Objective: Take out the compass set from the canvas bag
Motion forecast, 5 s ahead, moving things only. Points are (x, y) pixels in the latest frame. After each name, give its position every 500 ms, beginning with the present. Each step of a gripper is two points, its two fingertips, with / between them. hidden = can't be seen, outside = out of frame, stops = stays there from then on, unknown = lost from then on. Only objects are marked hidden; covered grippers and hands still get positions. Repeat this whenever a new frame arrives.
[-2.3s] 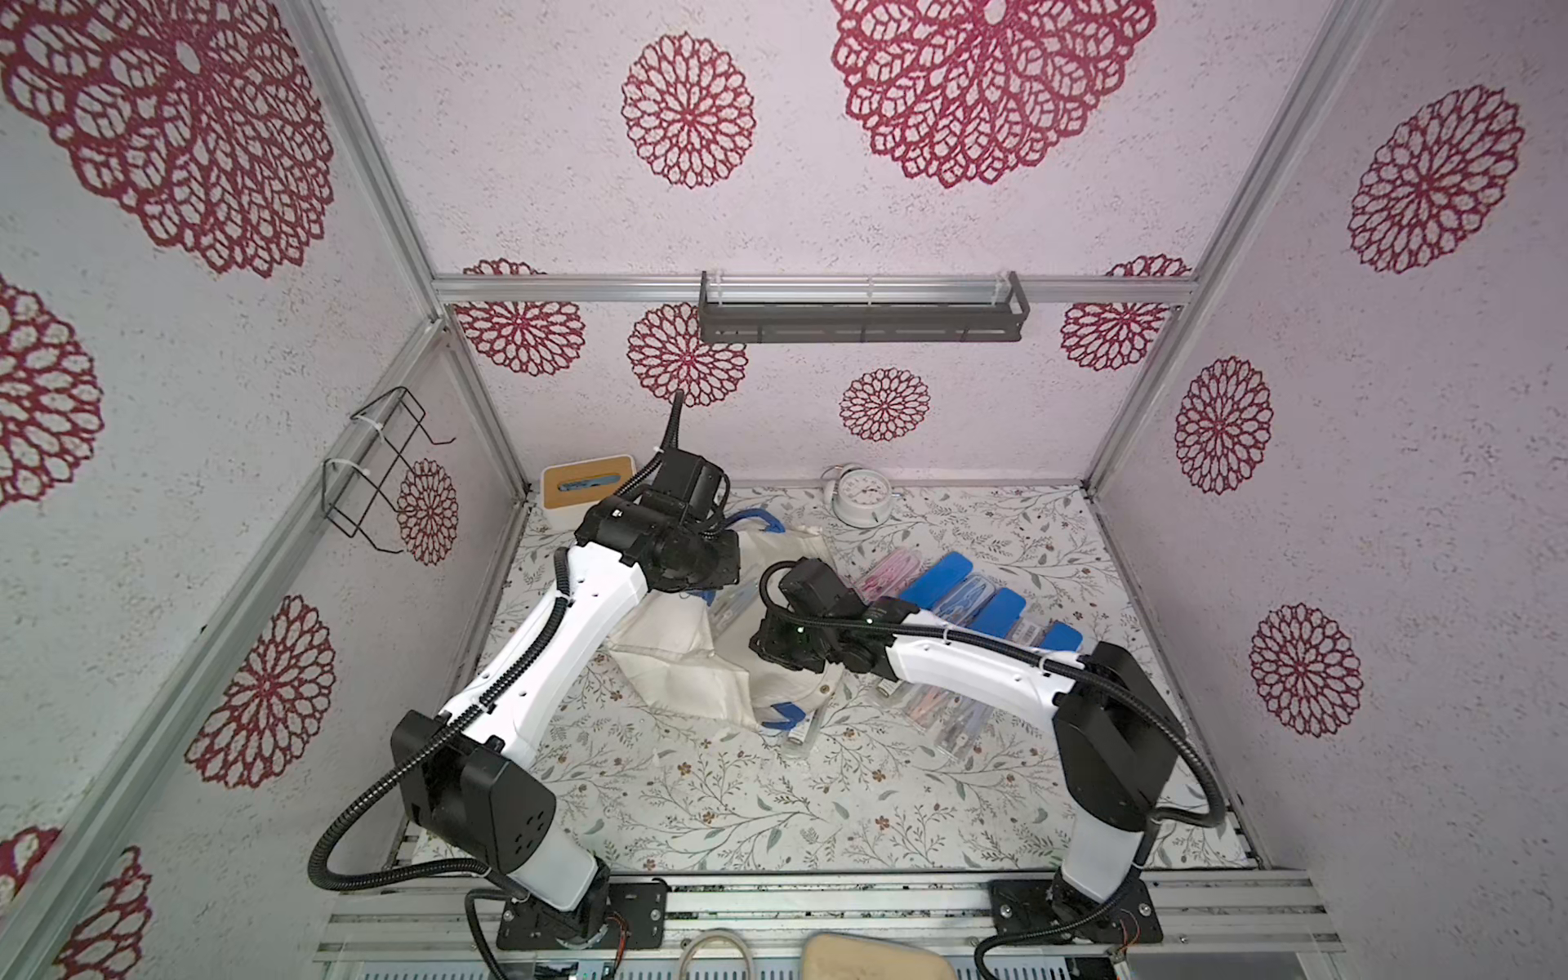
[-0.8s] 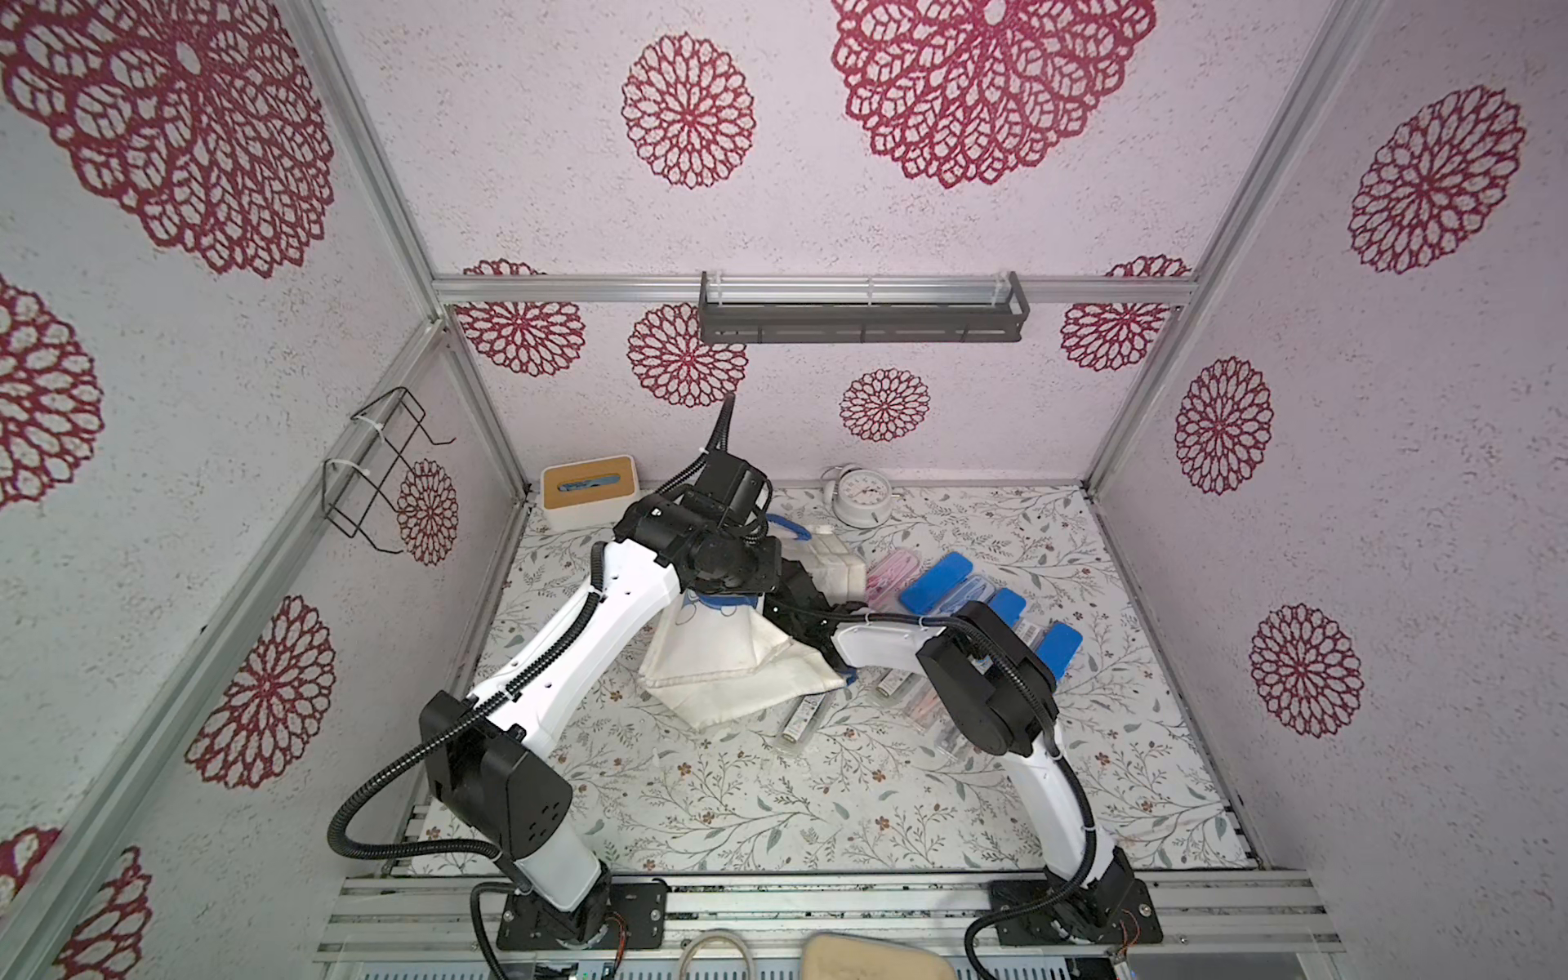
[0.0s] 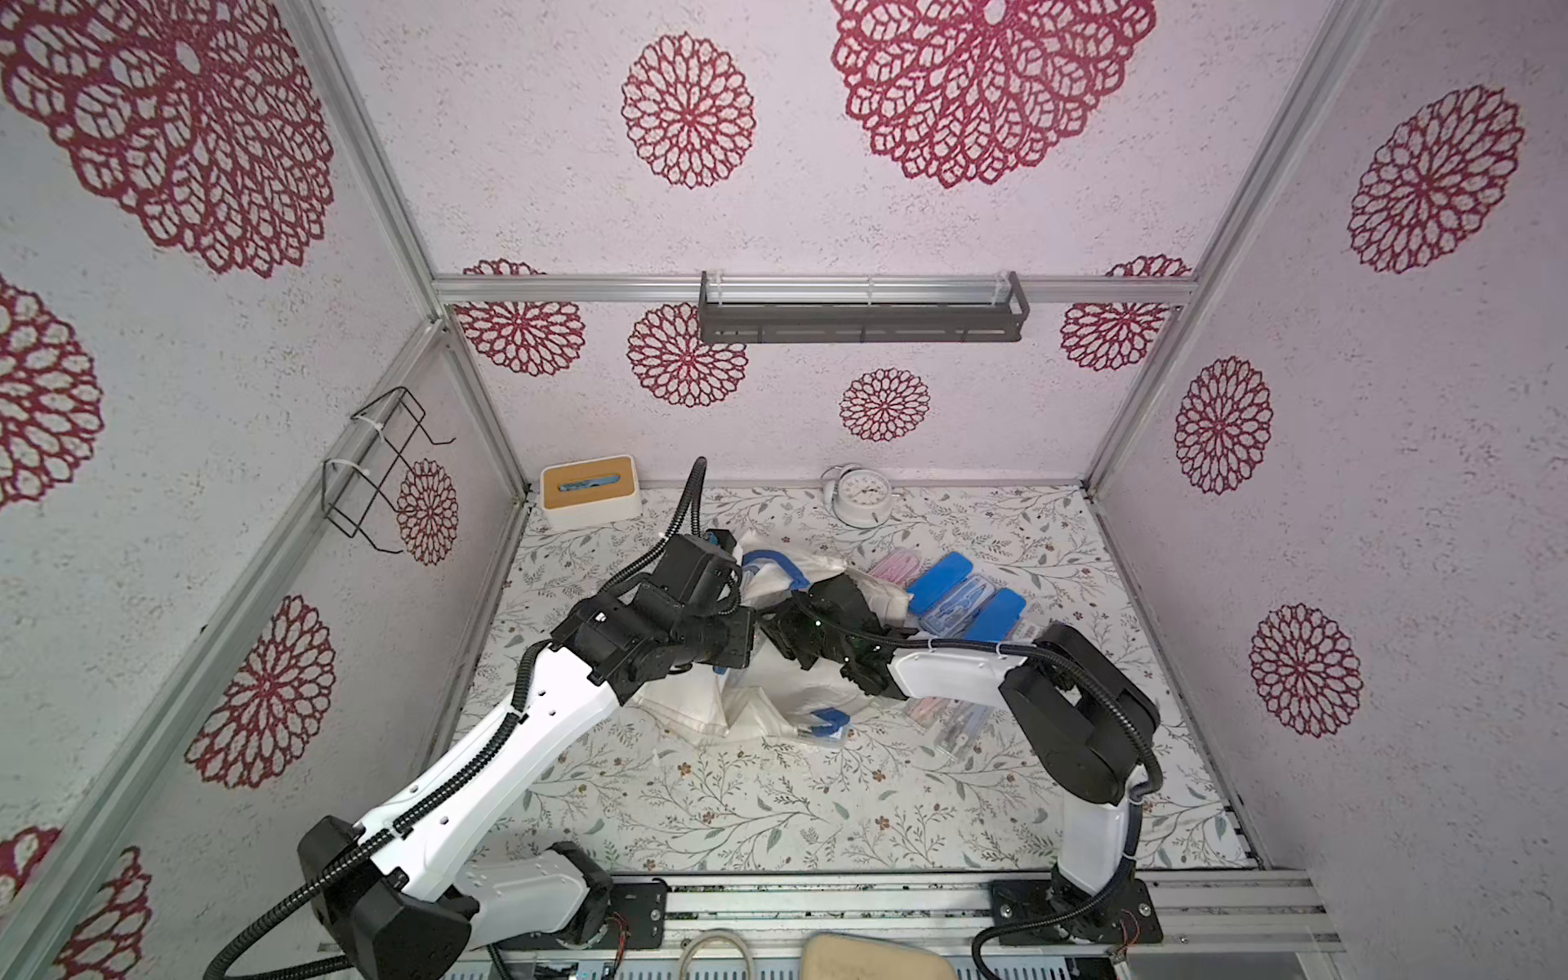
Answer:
white canvas bag with blue handles: (745, 649) (747, 652) (789, 652) (791, 650) (785, 643) (778, 636) (778, 636) (768, 635) (716, 648) stops
long clear compass case: hidden hidden hidden hidden hidden hidden (751, 639) (744, 636) (695, 624) (704, 630) (710, 635)
robot's left gripper: (742, 632)/(745, 632) (734, 608)/(737, 609) (764, 598)/(768, 600) (766, 619)/(770, 621) (759, 614)/(762, 616) (721, 594)/(725, 594) (711, 590)/(714, 590) (708, 586)/(712, 587) (681, 577)/(684, 576) (693, 575)/(697, 575) (701, 578)/(705, 578)
robot's right gripper: (757, 612)/(762, 621) (753, 611)/(768, 635) (755, 607)/(771, 640) (751, 612)/(757, 636) (745, 603)/(751, 623) (748, 603)/(755, 622) (789, 610)/(798, 624) (768, 615)/(776, 626) (770, 587)/(772, 594) (765, 581)/(772, 586) (730, 664)/(752, 668)

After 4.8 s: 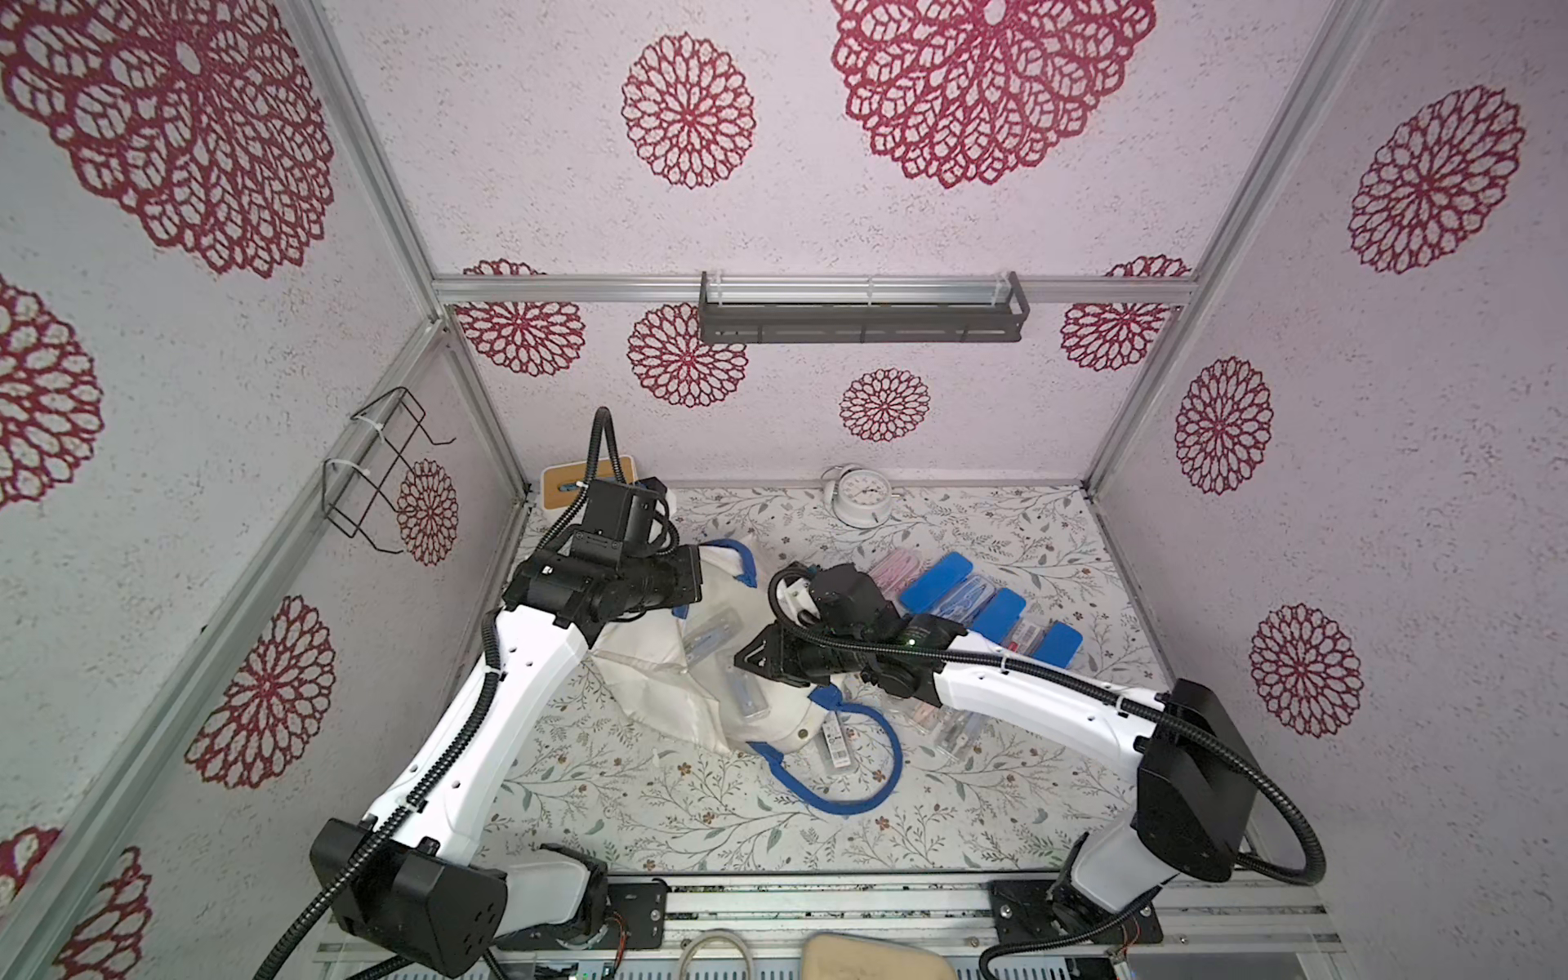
white canvas bag with blue handles: (720, 657) (713, 653) (716, 655) (720, 657) (720, 657) (720, 657) (714, 650) (704, 638) (688, 626) (692, 633) (699, 639)
small clear compass case: (740, 688) hidden (730, 671) (730, 671) (742, 685) hidden hidden (855, 583) hidden hidden hidden
long clear compass case: (710, 635) hidden hidden hidden hidden hidden hidden (689, 630) (676, 624) (673, 633) (677, 637)
clear compass case with white insert: (835, 737) (834, 730) (833, 734) (833, 739) (833, 740) (834, 740) (830, 734) (821, 723) (808, 708) stops
robot's left gripper: (697, 577)/(700, 576) (702, 585)/(706, 585) (711, 599)/(714, 599) (709, 596)/(712, 595) (712, 593)/(715, 592) (715, 596)/(718, 595) (708, 596)/(712, 595) (665, 581)/(668, 580) (620, 576)/(623, 573) (642, 585)/(644, 583) (652, 599)/(654, 597)
robot's right gripper: (736, 660)/(747, 663) (710, 667)/(744, 667) (755, 666)/(791, 665) (789, 679)/(796, 678) (719, 690)/(751, 683) (729, 693)/(764, 685) (746, 689)/(772, 684) (805, 657)/(830, 651) (845, 609)/(868, 616) (791, 574)/(812, 584) (794, 584)/(825, 599)

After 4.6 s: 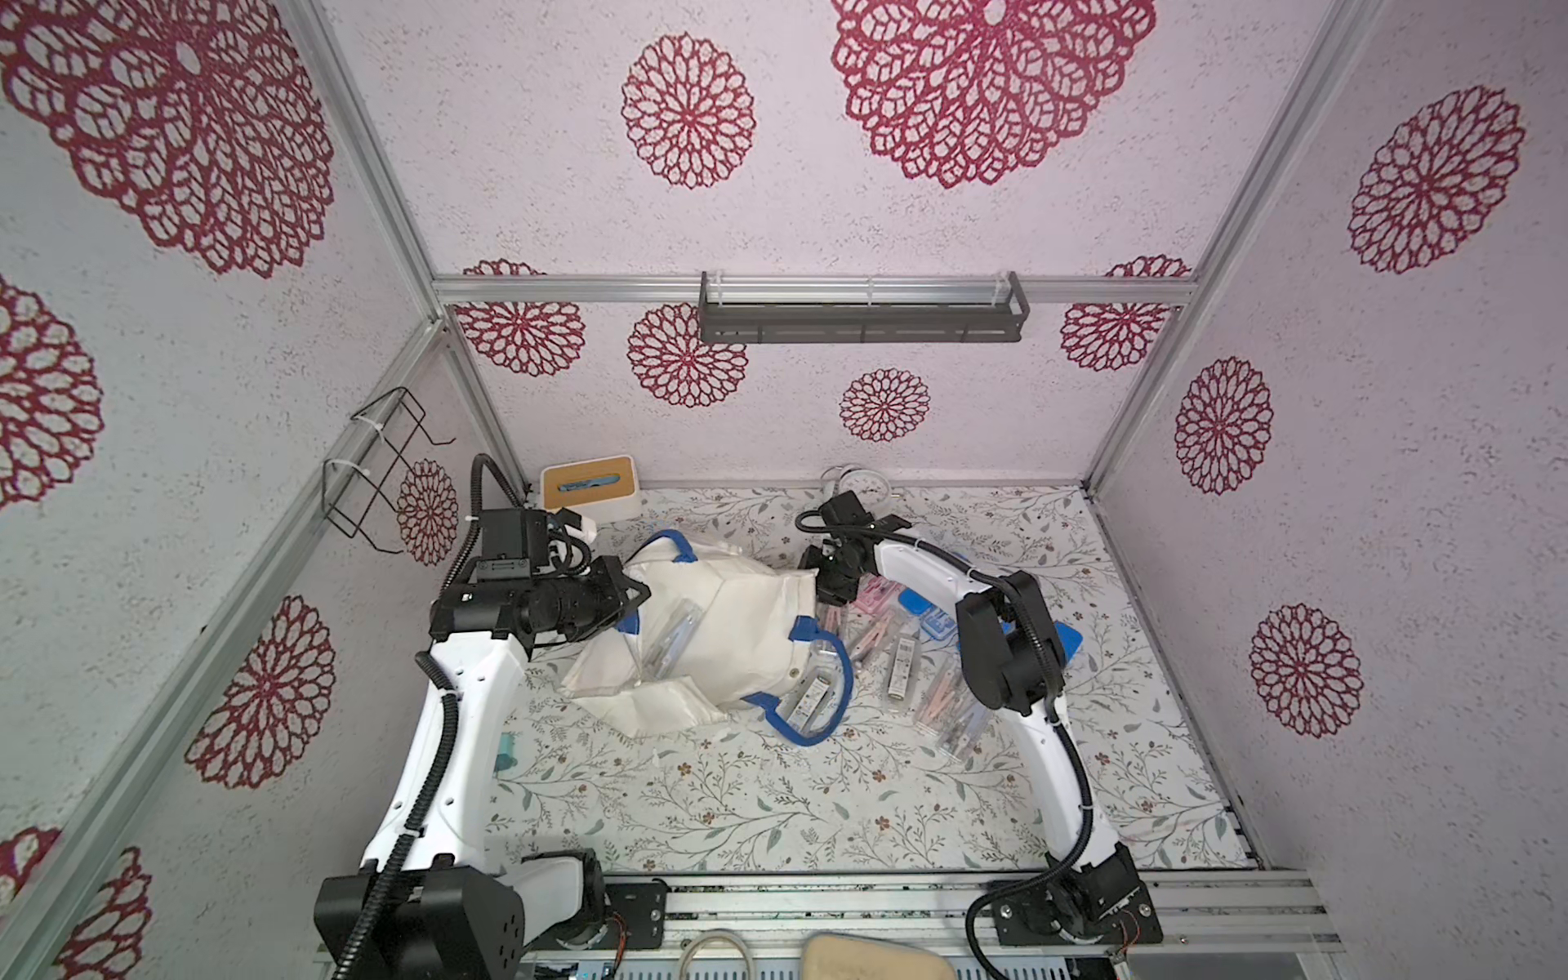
white canvas bag with blue handles: (696, 637) (700, 639) (707, 646) (717, 660) (735, 661) (757, 668) (783, 684) (780, 680) (783, 679) (788, 676) (778, 662)
long clear compass case: (674, 637) (678, 637) (693, 631) (708, 642) (723, 653) hidden (755, 684) hidden hidden hidden hidden
robot's left gripper: (647, 594)/(649, 593) (660, 599)/(663, 598) (685, 604)/(687, 602) (705, 610)/(707, 609) (709, 604)/(712, 603) (731, 603)/(734, 602) (747, 627)/(750, 626) (765, 619)/(768, 618) (772, 617)/(774, 617) (788, 630)/(791, 629) (754, 602)/(757, 601)
robot's right gripper: (791, 583)/(811, 593) (803, 574)/(834, 590) (828, 587)/(834, 590) (739, 678)/(745, 679) (743, 701)/(750, 702) (691, 668)/(710, 677) (728, 624)/(750, 653) (724, 629)/(745, 661) (744, 646)/(767, 677) (749, 649)/(763, 669) (739, 633)/(753, 651)

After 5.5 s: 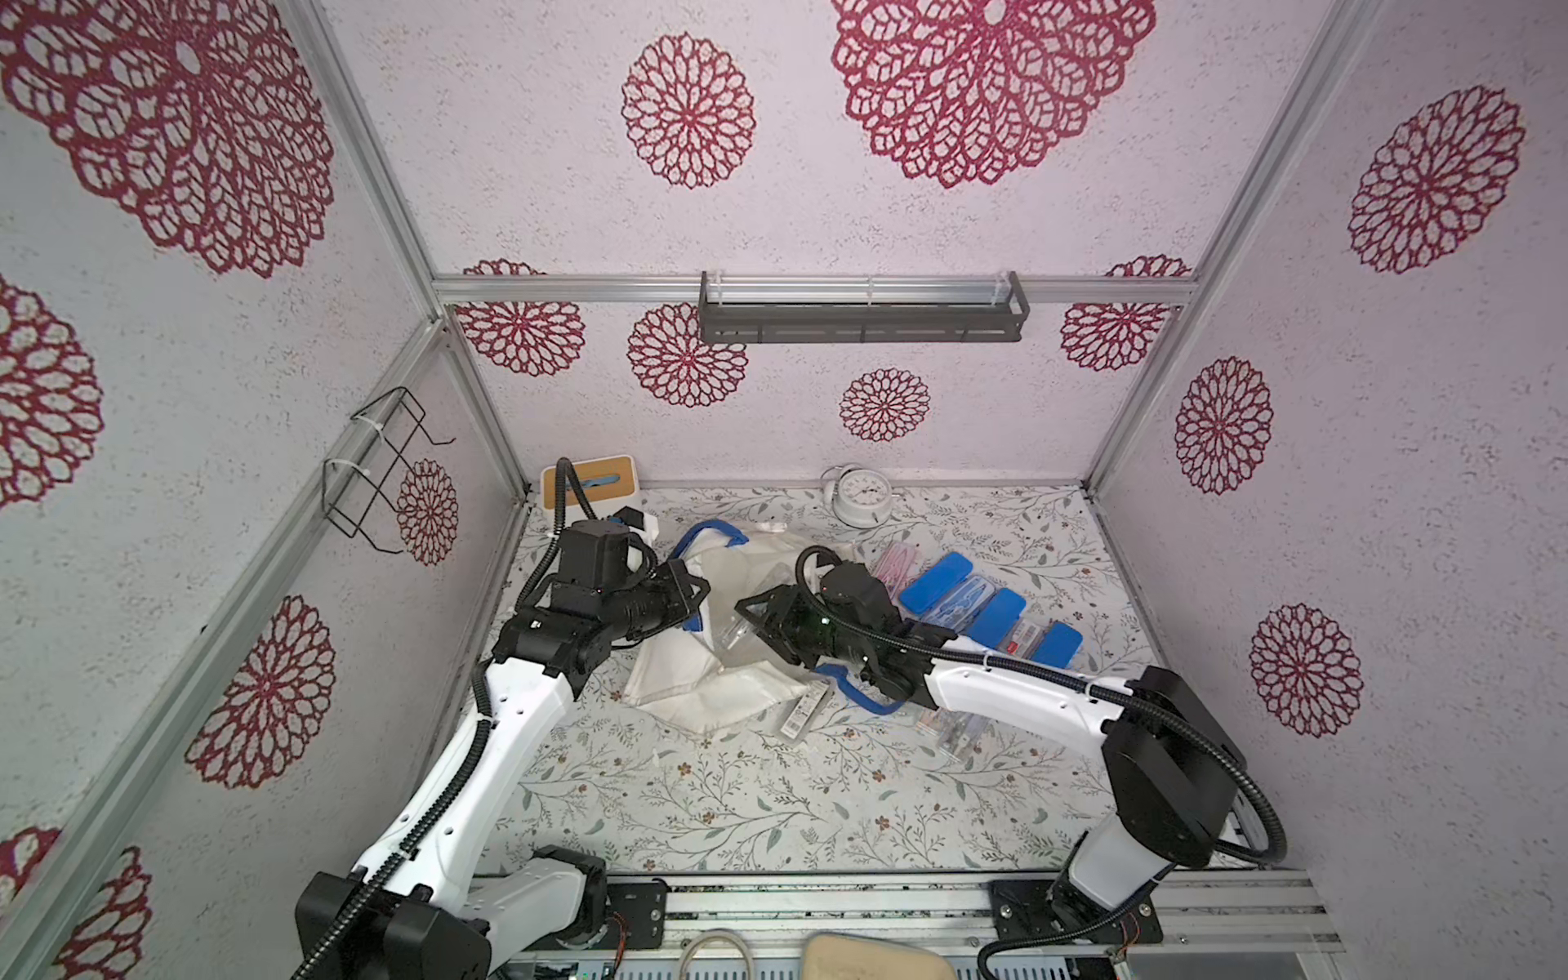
white canvas bag with blue handles: (730, 632) (728, 620) (689, 605) (696, 605) (710, 605) (711, 605) (713, 603) (734, 587) stops
long clear compass case: (742, 630) (816, 576) (878, 622) (878, 722) (865, 730) stops
robot's left gripper: (705, 588)/(708, 586) (675, 591)/(677, 589) (631, 599)/(633, 597) (645, 608)/(647, 606) (689, 604)/(690, 603) (688, 605)/(689, 603) (686, 600)/(687, 598) (686, 565)/(687, 563) (697, 584)/(699, 582) (628, 583)/(674, 544) (518, 588)/(587, 553)
robot's right gripper: (740, 606)/(754, 623) (812, 553)/(827, 570) (876, 605)/(895, 618) (854, 726)/(877, 736) (842, 690)/(880, 708) (787, 568)/(811, 585) (791, 580)/(792, 581) (811, 543)/(812, 544) (817, 544)/(818, 546) (810, 535)/(850, 566) (937, 512)/(996, 535)

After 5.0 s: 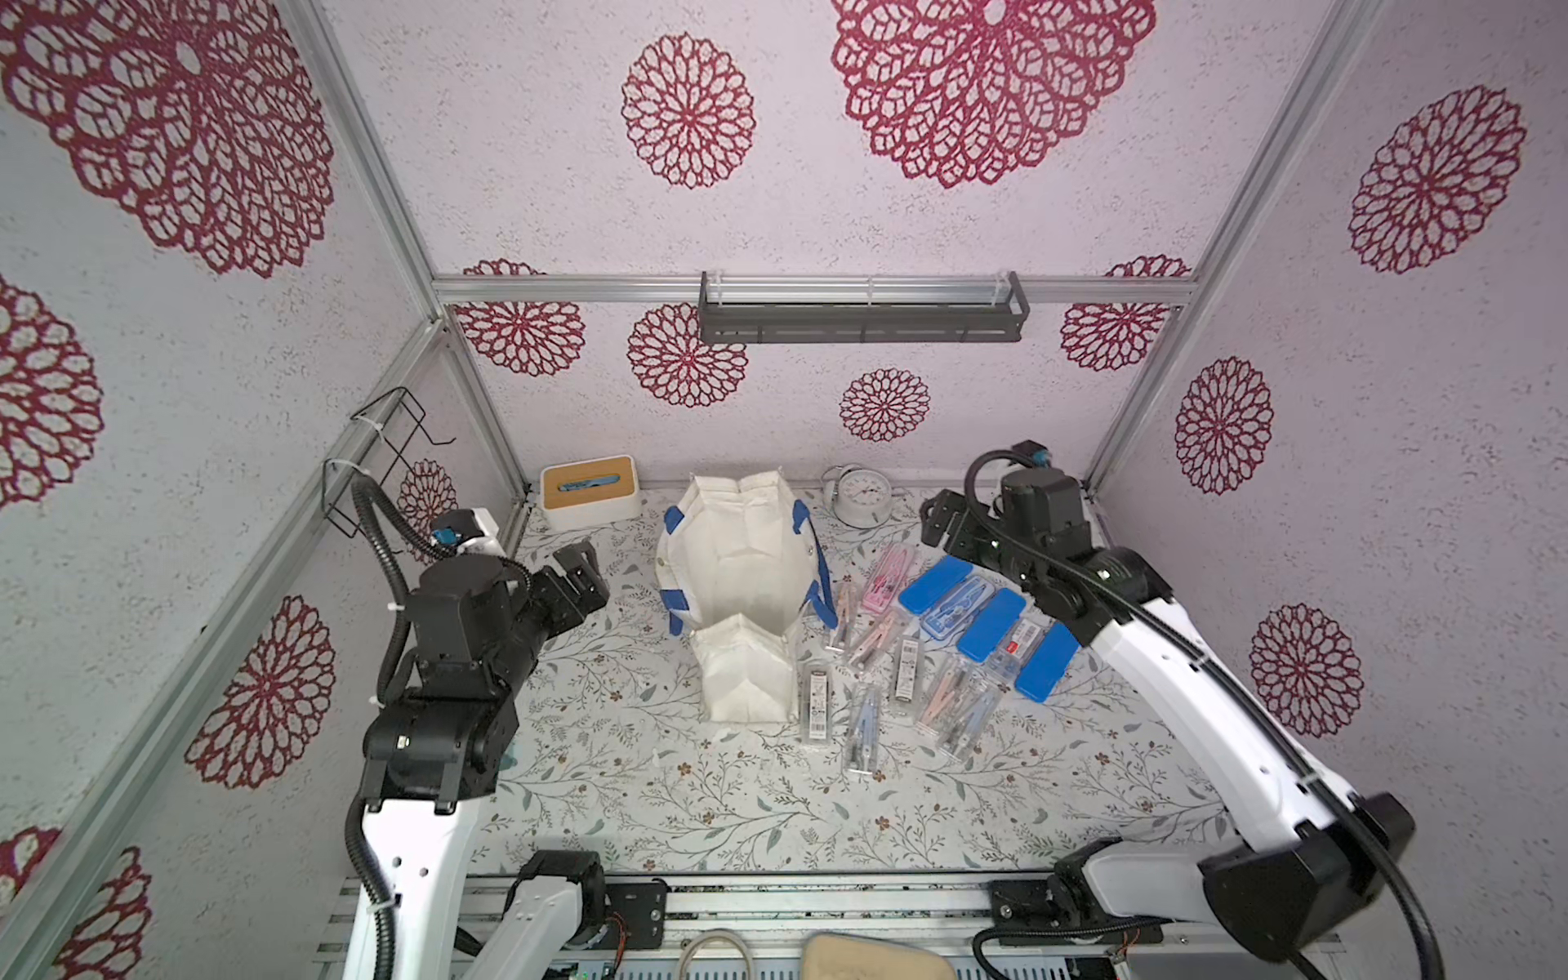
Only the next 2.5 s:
robot's left gripper: (521, 583)/(590, 548) (501, 670)/(571, 638) (503, 676)/(566, 646) (520, 614)/(580, 591) stops
robot's right gripper: (925, 508)/(983, 531) (1034, 600)/(1099, 625) (1034, 633)/(1096, 652) (1028, 621)/(1090, 637) stops

